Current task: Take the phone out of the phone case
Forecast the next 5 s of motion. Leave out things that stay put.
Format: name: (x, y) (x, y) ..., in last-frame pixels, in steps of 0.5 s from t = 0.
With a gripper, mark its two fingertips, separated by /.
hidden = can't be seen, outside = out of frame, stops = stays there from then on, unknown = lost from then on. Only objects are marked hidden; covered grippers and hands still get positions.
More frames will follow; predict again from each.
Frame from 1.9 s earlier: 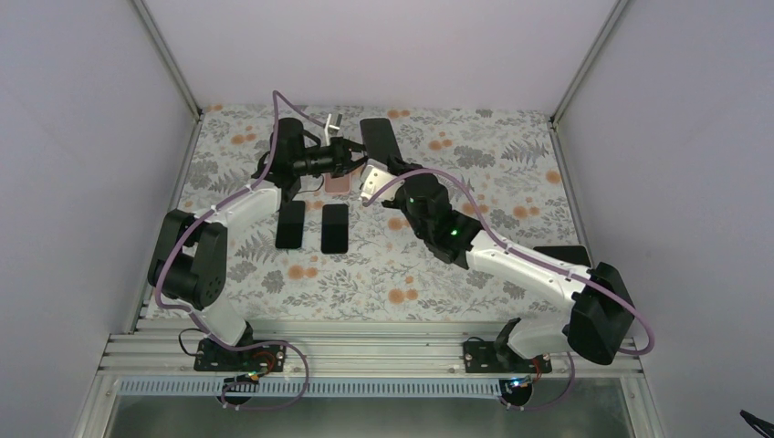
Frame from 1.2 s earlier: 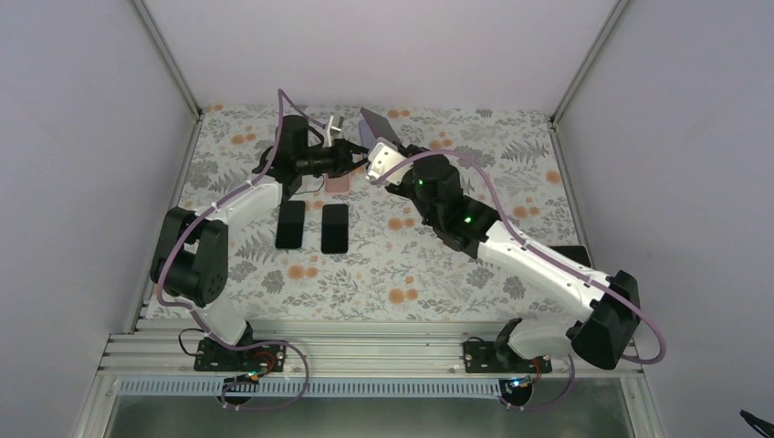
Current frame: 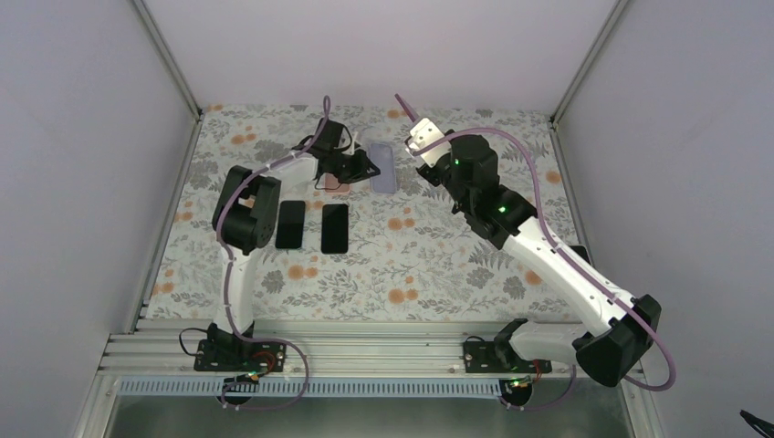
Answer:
black phone with purple edges: (409, 113) (409, 114) (408, 114) (409, 113) (412, 113) (415, 129) (415, 139) (410, 141) (404, 143) (401, 148) (398, 152)
robot's left gripper: (377, 174)/(379, 173) (377, 177)/(380, 176) (371, 178)/(379, 176) (368, 176)/(384, 173) (373, 163)/(390, 163) (358, 143)/(375, 141) (354, 131)/(367, 125) (363, 136)/(372, 127) (384, 148)/(393, 142) (391, 149)/(394, 147) (392, 153)/(393, 151)
robot's right gripper: (427, 133)/(429, 131) (427, 134)/(429, 132) (426, 134)/(428, 132) (426, 134)/(428, 133) (429, 133)/(431, 132) (430, 151)/(432, 150) (424, 151)/(426, 149) (418, 157)/(419, 155) (410, 164)/(411, 162) (406, 168)/(406, 167) (404, 178)/(409, 163)

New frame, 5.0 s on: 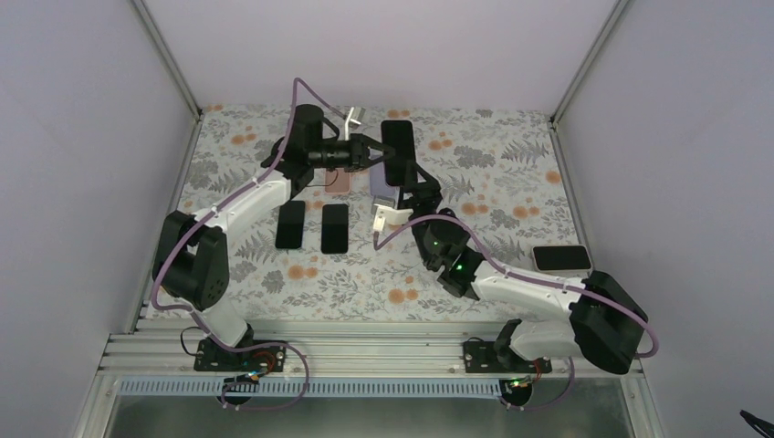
black phone with purple edges: (398, 152) (398, 178) (398, 204) (385, 213) (388, 210) (386, 216) (384, 215) (385, 212) (395, 191) (387, 182) (387, 209)
robot's left gripper: (392, 153)/(393, 152) (381, 155)/(383, 156) (406, 193)/(407, 196) (385, 211)/(385, 214) (390, 209)/(390, 212) (386, 214)/(386, 217) (382, 208)/(382, 210) (381, 202)/(381, 205) (403, 182)/(404, 185) (381, 186)/(383, 188) (380, 217)/(382, 217)
robot's right gripper: (403, 180)/(410, 162) (417, 177)/(443, 142) (455, 165)/(494, 137) (463, 161)/(505, 136) stops

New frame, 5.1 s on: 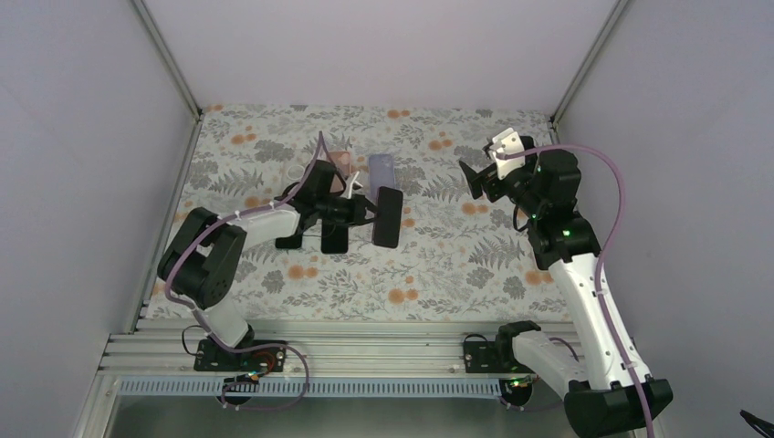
black phone in cream case: (561, 258) (561, 258) (561, 258) (561, 258) (561, 258) (561, 258) (561, 258) (561, 258) (561, 258) (559, 254) (535, 227)
robot's left gripper: (382, 216)/(384, 215) (378, 226)/(379, 225) (376, 225)/(378, 224) (370, 226)/(377, 221) (366, 225)/(383, 217) (363, 188)/(389, 184) stops
robot's right gripper: (461, 163)/(502, 137) (461, 164)/(501, 138) (460, 164)/(500, 139) (460, 164)/(499, 139) (460, 165)/(499, 140) (473, 175)/(513, 153) (519, 215)/(559, 208) (541, 273)/(578, 271) (570, 283)/(582, 280) (577, 272)/(585, 270) (546, 242)/(554, 239)

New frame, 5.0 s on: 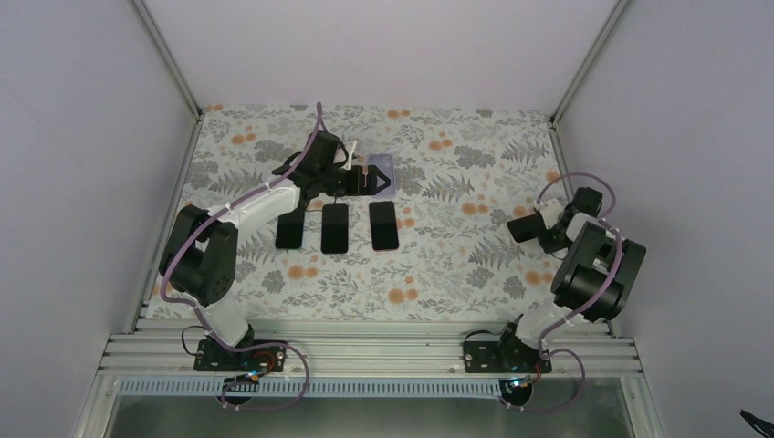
black phone in cream case: (533, 225) (527, 213) (507, 216) (502, 218) (501, 219) (501, 219) (500, 220) (499, 221) (489, 207) (471, 186) (457, 179)
robot's left gripper: (363, 185)/(390, 183) (363, 186)/(390, 183) (364, 185)/(390, 182) (366, 185)/(391, 182) (368, 183)/(393, 180) (369, 183)/(394, 180) (369, 183)/(394, 180) (369, 183)/(394, 180) (369, 183)/(393, 180) (374, 181)/(396, 177) (406, 171)/(423, 166)
robot's right gripper: (545, 240)/(553, 237) (550, 214)/(558, 211) (509, 199)/(524, 193) (494, 208)/(520, 193) (494, 224)/(516, 207) (495, 230)/(515, 211) (492, 235)/(512, 215) (495, 235)/(509, 220) (485, 218)/(502, 202) (463, 200)/(482, 185) (448, 193)/(468, 177)

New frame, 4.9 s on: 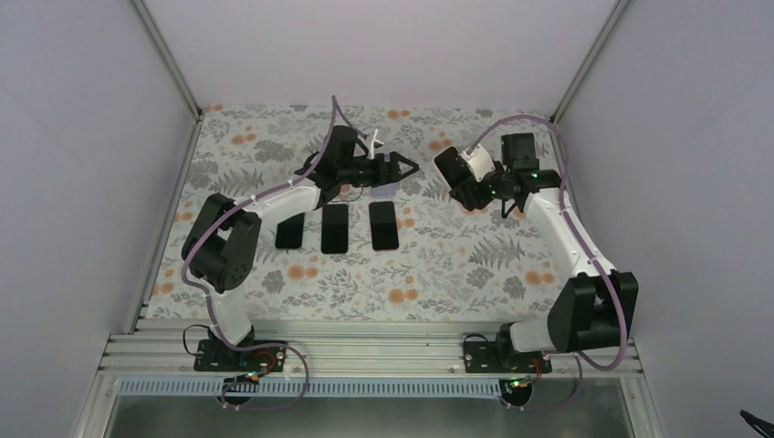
black phone in cream case: (460, 178) (443, 184) (434, 189) (417, 195) (414, 211) (416, 218) (424, 200) (433, 181) (440, 171) stops
robot's left gripper: (400, 173)/(418, 168) (418, 172)/(429, 168) (424, 170)/(426, 169) (407, 174)/(409, 175) (402, 183)/(403, 187) (416, 203)/(416, 208) (418, 199)/(417, 209) (397, 150)/(398, 176) (398, 172)/(397, 194) (404, 182)/(402, 195) (407, 186)/(405, 200)
robot's right gripper: (451, 193)/(471, 177) (433, 200)/(452, 182) (431, 203)/(451, 185) (423, 206)/(443, 177) (422, 217)/(430, 192) (417, 218)/(419, 207) (413, 218)/(414, 215) (424, 187)/(425, 184) (446, 159)/(446, 157) (449, 166)/(449, 163) (449, 165)/(449, 162)

